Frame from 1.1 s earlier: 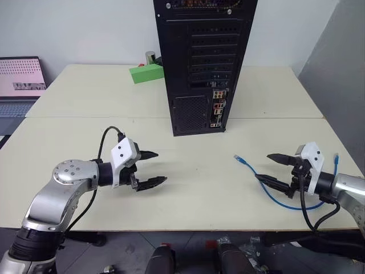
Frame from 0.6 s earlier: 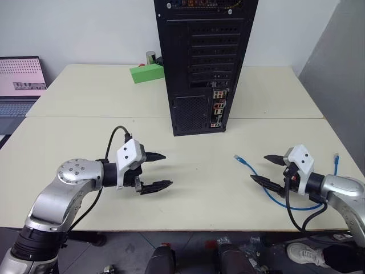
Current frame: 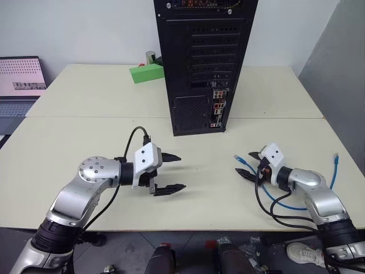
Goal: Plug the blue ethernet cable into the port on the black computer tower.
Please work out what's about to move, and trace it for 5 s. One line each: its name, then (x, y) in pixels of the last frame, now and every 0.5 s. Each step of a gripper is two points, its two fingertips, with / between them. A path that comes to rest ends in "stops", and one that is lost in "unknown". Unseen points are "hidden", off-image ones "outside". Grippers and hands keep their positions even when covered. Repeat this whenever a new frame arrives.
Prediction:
blue ethernet cable: (291, 186) (291, 187) (283, 185) (270, 182) (267, 185) (265, 187) (265, 185) (267, 182) (267, 181) (267, 181) (269, 178)
left gripper: (181, 159)/(186, 186) (185, 159)/(189, 187) (191, 159)/(194, 186) (196, 160)/(198, 182) (198, 166)/(199, 180) (199, 171)/(199, 178) (204, 167)/(202, 173) (210, 159)/(208, 165) (209, 157)/(206, 163) (208, 156)/(206, 162) (197, 146)/(200, 160)
right gripper: (248, 154)/(235, 168) (244, 158)/(237, 167) (229, 162)/(228, 165) (211, 165)/(210, 169) (210, 168)/(209, 175) (208, 172)/(208, 181) (213, 165)/(208, 181) (212, 157)/(205, 175) (209, 157)/(205, 168) (210, 159)/(208, 163) (215, 153)/(213, 156)

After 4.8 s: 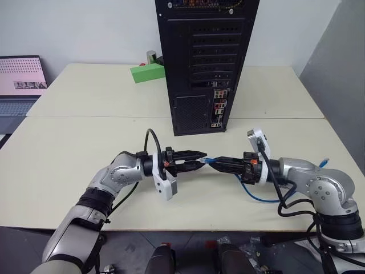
blue ethernet cable: (267, 182) (271, 174) (266, 160) (265, 154) (264, 153) (263, 152) (263, 151) (262, 151) (261, 150) (257, 147) (255, 146)
left gripper: (207, 155)/(205, 163) (181, 134)/(192, 155) (175, 123)/(191, 137) (176, 118)/(199, 130) (176, 119)/(200, 132) stops
right gripper: (210, 159)/(208, 163) (222, 143)/(220, 146) (220, 122)/(218, 124) (225, 111)/(223, 113) (222, 108)/(220, 110) (219, 107)/(217, 108) (219, 106)/(216, 108) (218, 106)/(216, 108) (217, 105)/(215, 107) (214, 103)/(212, 105) (213, 102)/(209, 104)

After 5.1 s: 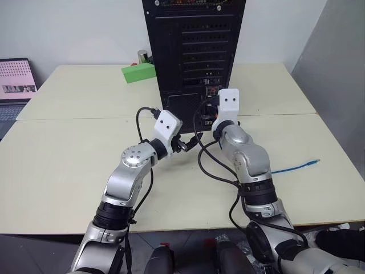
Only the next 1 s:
blue ethernet cable: (254, 146) (258, 154) (257, 153)
left gripper: (179, 120)/(203, 132) (172, 118)/(195, 131) (167, 122)/(180, 142)
right gripper: (213, 102)/(208, 104) (228, 108)/(210, 115) (254, 109)/(237, 127)

